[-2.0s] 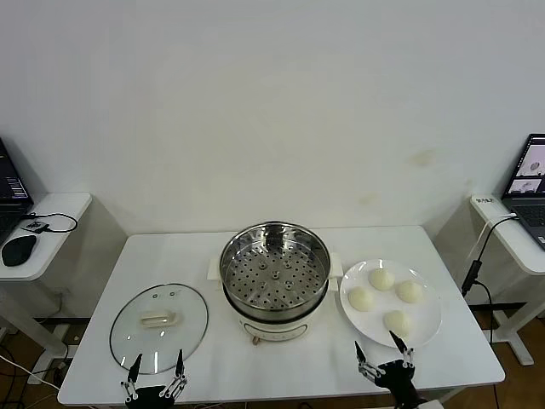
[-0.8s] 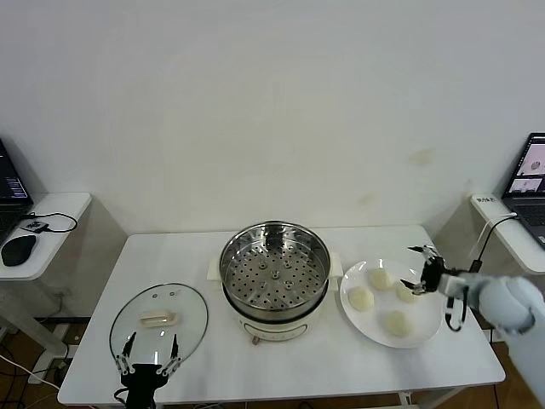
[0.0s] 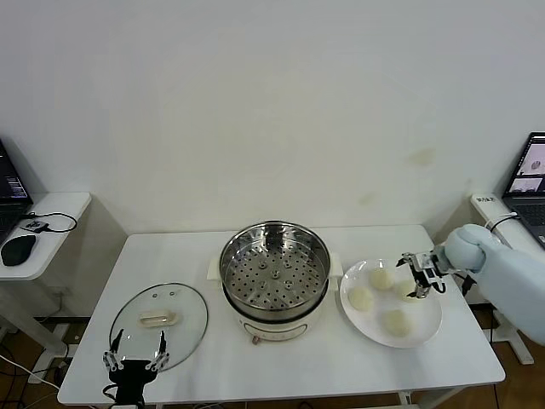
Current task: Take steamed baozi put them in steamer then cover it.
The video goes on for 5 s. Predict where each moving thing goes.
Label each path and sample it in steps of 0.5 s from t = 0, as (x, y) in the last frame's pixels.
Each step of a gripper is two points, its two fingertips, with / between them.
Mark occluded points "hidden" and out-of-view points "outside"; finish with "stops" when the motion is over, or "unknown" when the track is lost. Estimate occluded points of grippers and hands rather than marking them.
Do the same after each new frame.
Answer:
white baozi: (381, 279) (381, 279) (381, 279) (381, 279) (383, 263) (355, 218) (294, 219) (274, 238) (270, 248) stops
left gripper: (123, 329)/(163, 331) (118, 328)/(158, 329) (117, 328)/(158, 329) (117, 329)/(158, 330) (121, 324)/(162, 326) (120, 321)/(161, 322) (113, 321)/(154, 322) (113, 320)/(154, 321) stops
right gripper: (406, 296)/(396, 266) (394, 289)/(384, 262) (389, 290)/(379, 265) (387, 290)/(379, 268) (387, 273)/(380, 252) (359, 229)/(351, 206) (303, 228)/(289, 206) (287, 244)/(264, 226) (285, 256)/(258, 239) (285, 249)/(257, 223) (332, 250)/(311, 219)

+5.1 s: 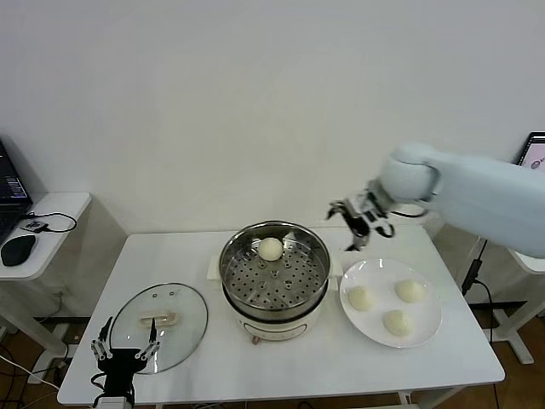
white baozi: (361, 298) (361, 298) (361, 298) (361, 298) (360, 297) (363, 295) (371, 270) (330, 250) (283, 240) (262, 256) (244, 269)
left gripper: (112, 316)/(153, 318) (111, 318)/(152, 319) (106, 320)/(147, 320) (105, 320)/(146, 321) (104, 320)/(146, 320) (104, 319)/(146, 320) (108, 316)/(150, 317) (104, 314)/(146, 314) (100, 312)/(141, 313) stops
right gripper: (345, 251)/(326, 218) (391, 285)/(376, 251) (391, 304)/(379, 272) (373, 313)/(364, 282) (363, 311)/(356, 285) (366, 308)/(359, 285) (375, 282)/(368, 258) (334, 263)/(329, 237) (287, 254)/(282, 226) (264, 270)/(256, 241) (257, 281)/(247, 249)

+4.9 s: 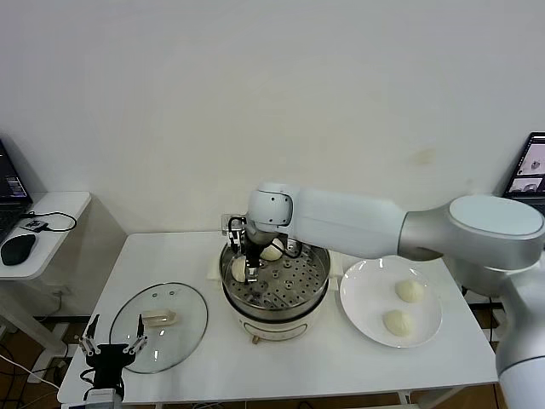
white baozi: (398, 323) (398, 323) (398, 323) (398, 323) (398, 323) (398, 323) (397, 318) (391, 285) (359, 233) (290, 244) (272, 277)
left gripper: (99, 314)/(141, 314) (102, 311)/(144, 312) (106, 314)/(148, 315) (106, 316)/(147, 317) (104, 317)/(145, 318) (102, 318)/(143, 319) (101, 317)/(143, 318) (101, 315)/(144, 315) (100, 312)/(143, 313) (90, 314)/(133, 312) (88, 314)/(131, 312)
right gripper: (246, 284)/(236, 252) (302, 270)/(290, 235) (374, 292)/(359, 257) (405, 323)/(391, 288) (411, 337)/(399, 302) (406, 337)/(396, 305) (402, 332)/(394, 305) (395, 298)/(388, 272) (364, 246)/(358, 219) (301, 254)/(285, 228) (286, 285)/(262, 264)

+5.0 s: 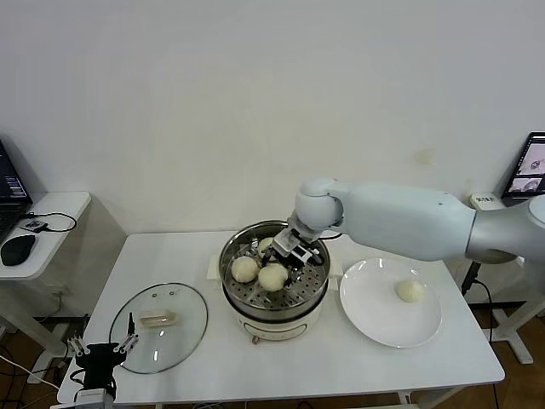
white baozi: (272, 277) (273, 288) (273, 292) stops
white baozi: (410, 291) (410, 291) (410, 291) (410, 291) (410, 291) (410, 291) (409, 290) (409, 289) (411, 277) (384, 246) (324, 236)
left gripper: (88, 314)/(131, 312) (88, 314)/(131, 312) (88, 312)/(131, 310) (90, 305)/(134, 305) (94, 307)/(137, 306) (91, 310)/(134, 309) (90, 312)/(133, 310) (90, 313)/(134, 311) (92, 311)/(135, 309) (98, 306)/(140, 306) (96, 307)/(138, 307)
right gripper: (286, 285)/(262, 264) (289, 292)/(260, 266) (306, 284)/(279, 253) (350, 264)/(332, 231) (406, 284)/(395, 250) (424, 300)/(416, 268) (413, 302)/(407, 273) (410, 301)/(406, 278) (411, 290)/(407, 266) (385, 259)/(381, 233) (325, 250)/(322, 223)

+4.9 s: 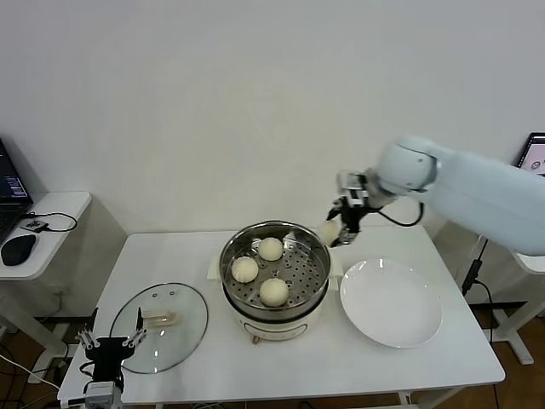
white baozi: (330, 233) (301, 251) (301, 262) stops
left gripper: (97, 307)/(140, 307) (91, 308)/(134, 306) (90, 308)/(133, 307) (92, 307)/(135, 306) (101, 307)/(143, 306) (108, 301)/(148, 306) (120, 301)/(149, 315) (136, 304)/(150, 326) (143, 296)/(153, 318) (151, 288)/(156, 311) (147, 288)/(148, 308)
right gripper: (330, 246)/(327, 220) (303, 265)/(300, 238) (303, 279)/(298, 247) (300, 272)/(297, 241) (310, 257)/(308, 221) (335, 240)/(354, 214) (382, 259)/(419, 248) (432, 296)/(475, 296) (436, 307)/(479, 312) (439, 319)/(483, 327) (431, 320)/(473, 324)

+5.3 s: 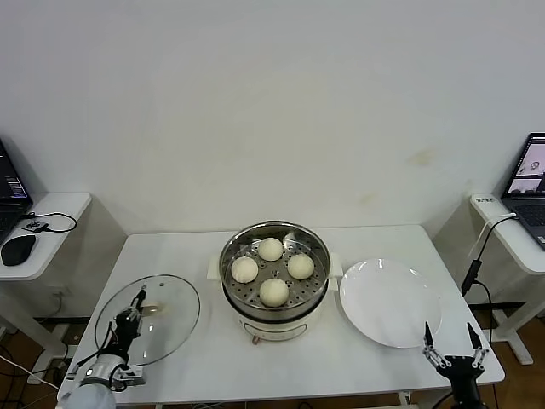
glass lid with cream handle: (147, 320) (122, 297) (164, 269) (226, 260) (246, 261) (267, 262) (275, 264) stops
left gripper: (145, 288)/(143, 306) (116, 262)/(114, 282) (158, 230)/(155, 253) (223, 223)/(222, 245) (243, 225)/(242, 245) (264, 226)/(262, 245) (272, 228)/(271, 246) (273, 229)/(272, 248) (272, 229)/(272, 249) (260, 225)/(266, 253) (235, 235)/(253, 261)
right gripper: (427, 321)/(468, 322) (412, 324)/(452, 322) (396, 330)/(435, 326) (387, 339)/(425, 335) (382, 342)/(420, 337) (377, 345)/(414, 339) (374, 347)/(411, 341) (372, 349)/(408, 342) (370, 350)/(406, 343) (367, 352)/(402, 344) (365, 353)/(401, 345)

